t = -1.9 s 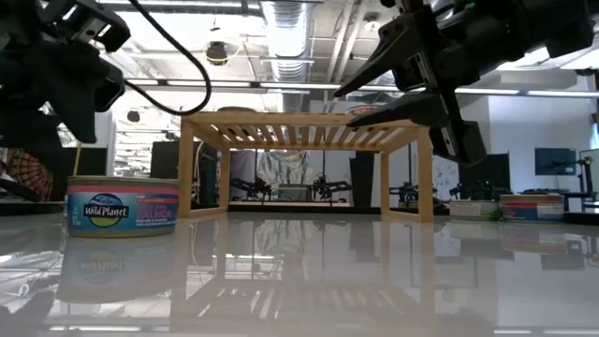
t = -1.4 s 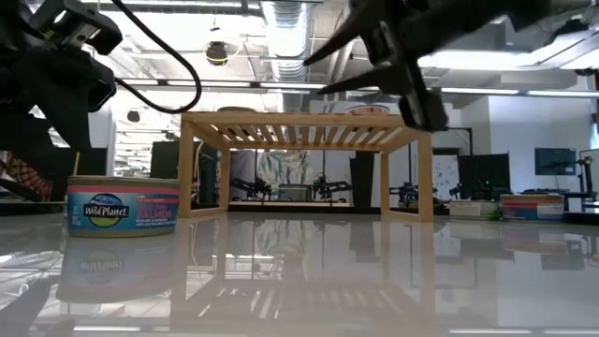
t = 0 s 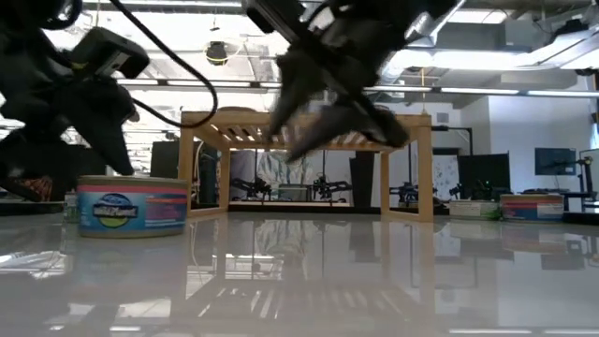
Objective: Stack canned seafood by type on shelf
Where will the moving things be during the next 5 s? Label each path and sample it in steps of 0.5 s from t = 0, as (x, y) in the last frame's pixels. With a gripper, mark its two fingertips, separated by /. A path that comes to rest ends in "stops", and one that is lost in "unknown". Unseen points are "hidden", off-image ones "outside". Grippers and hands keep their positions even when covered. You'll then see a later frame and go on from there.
blue and pink salmon can: (132, 207) (170, 208) (209, 210) (232, 211) (232, 211) (232, 211) (232, 211) (230, 211) (220, 211) stops
robot's left gripper: (108, 197)/(130, 175) (160, 206)/(184, 180) (204, 199)/(228, 172) (198, 201)/(222, 174) (198, 202)/(222, 175) (202, 202)/(226, 176) (201, 202)/(225, 176) (203, 201)/(227, 174) (209, 197)/(232, 170) (171, 163)/(192, 140) (100, 166)/(127, 140)
robot's right gripper: (273, 145)/(295, 163) (349, 174)/(372, 186) (349, 124)/(361, 147) (318, 150)/(331, 173) (305, 151)/(319, 171) (304, 153)/(318, 173) (286, 170)/(301, 190) (286, 184)/(302, 203) (275, 184)/(291, 204) (278, 188)/(293, 207) (277, 186)/(285, 197)

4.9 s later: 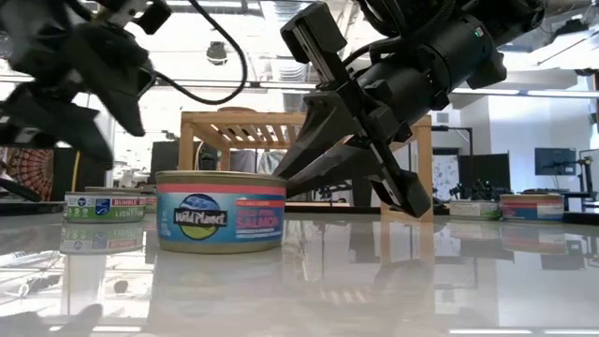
blue and pink salmon can: (221, 212) (221, 212) (221, 212) (221, 212) (222, 212) (223, 212) (224, 212) (224, 212) (225, 211) (227, 211) (236, 213)
robot's left gripper: (109, 162)/(135, 136) (98, 153)/(125, 122) (118, 192)/(149, 151) (136, 201)/(167, 157) (135, 202)/(166, 158) (148, 204)/(178, 162) (159, 208)/(187, 167) (159, 214)/(196, 156) (141, 227)/(202, 139) (155, 235)/(224, 138) (162, 276)/(242, 182)
robot's right gripper: (277, 186)/(285, 197) (277, 186)/(285, 197) (275, 186)/(283, 196) (278, 185)/(286, 196) (285, 187)/(293, 199) (290, 193)/(299, 204) (290, 193)/(299, 204) (290, 193)/(299, 204) (296, 200)/(305, 211) (297, 200)/(306, 211) (308, 209)/(318, 219)

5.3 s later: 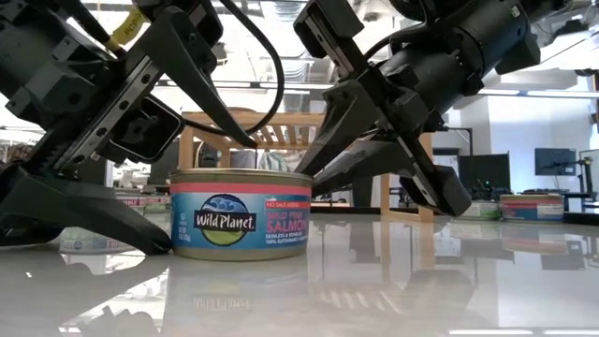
blue and pink salmon can: (241, 214) (237, 206) (237, 204) (239, 202) (238, 198) (234, 186) (231, 174) (227, 174) (242, 103) (247, 57) (237, 60)
robot's left gripper: (155, 282)/(238, 187) (133, 262)/(213, 178) (151, 258)/(230, 173) (164, 253)/(244, 162) (194, 232)/(262, 143) (207, 224)/(271, 137) (214, 223)/(270, 152) (225, 212)/(261, 167) (246, 135)/(273, 94) (251, 2)/outside (214, 25)/(219, 5)
robot's right gripper: (315, 213)/(325, 224) (318, 215)/(328, 226) (317, 215)/(327, 226) (317, 215)/(327, 226) (317, 213)/(327, 224) (302, 198)/(311, 210) (301, 198)/(310, 209) (301, 187)/(310, 199) (408, 125)/(413, 132) (460, 81)/(463, 88) (420, 97)/(425, 103)

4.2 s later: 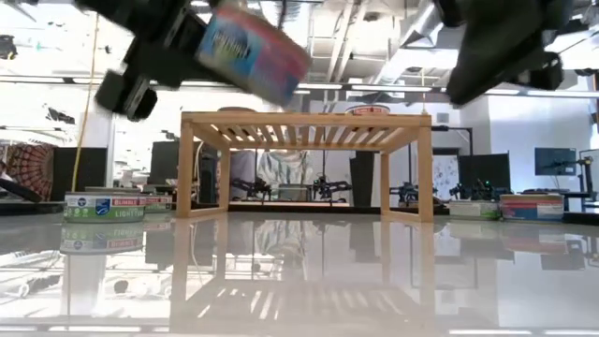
blue and pink salmon can: (254, 55) (243, 58) (232, 61) (225, 66) (233, 80) (241, 95) stops
robot's left gripper: (258, 74)/(277, 37) (234, 9)/outside (212, 45)/(218, 26) (229, 87)/(235, 71) (239, 106)/(248, 92) (238, 107)/(248, 93) (237, 109)/(247, 95) stops
robot's right gripper: (453, 97)/(457, 104) (446, 85)/(450, 92) (400, 102)/(406, 107) (378, 107)/(384, 112) stops

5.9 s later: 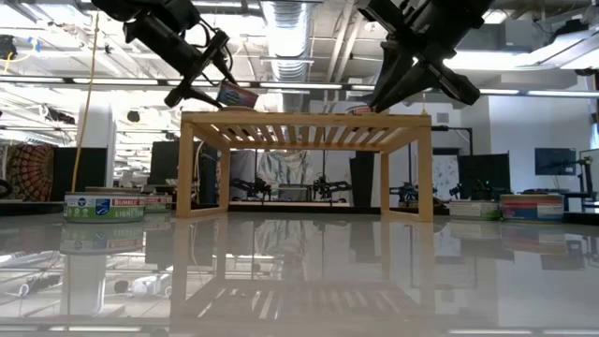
robot's left gripper: (224, 108)/(239, 90) (225, 105)/(239, 86) (220, 108)/(235, 90) (220, 107)/(235, 89) (219, 108)/(235, 90) (216, 109)/(235, 86) (212, 101)/(231, 77) (209, 104)/(228, 81) (203, 102)/(222, 79) (171, 101)/(194, 84) (158, 116)/(182, 105)
robot's right gripper: (370, 106)/(376, 111) (355, 115)/(361, 120) (352, 115)/(358, 120) stops

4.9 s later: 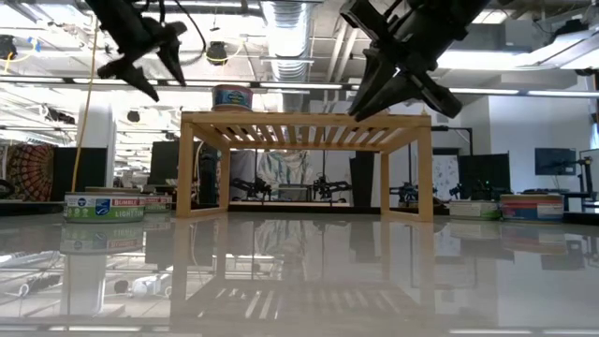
blue and pink salmon can: (233, 98) (233, 98) (234, 98) (237, 99) (243, 99) stops
robot's left gripper: (160, 104)/(184, 92) (175, 131)/(198, 122) (185, 135)/(207, 127) (195, 128)/(217, 119) (203, 137)/(225, 127) (201, 132)/(222, 121) (182, 106)/(204, 93) (175, 93)/(201, 77) (161, 105)/(193, 81) (140, 140)/(178, 106) (171, 121)/(197, 67)
robot's right gripper: (351, 113)/(357, 118) (347, 111)/(353, 116) (345, 110)/(351, 116) (344, 113)/(350, 118) (344, 113)/(350, 118) (345, 113)/(350, 119) (345, 113)/(350, 119) (373, 110)/(379, 116) (476, 109)/(482, 113) (556, 99)/(557, 104) (568, 86)/(570, 103)

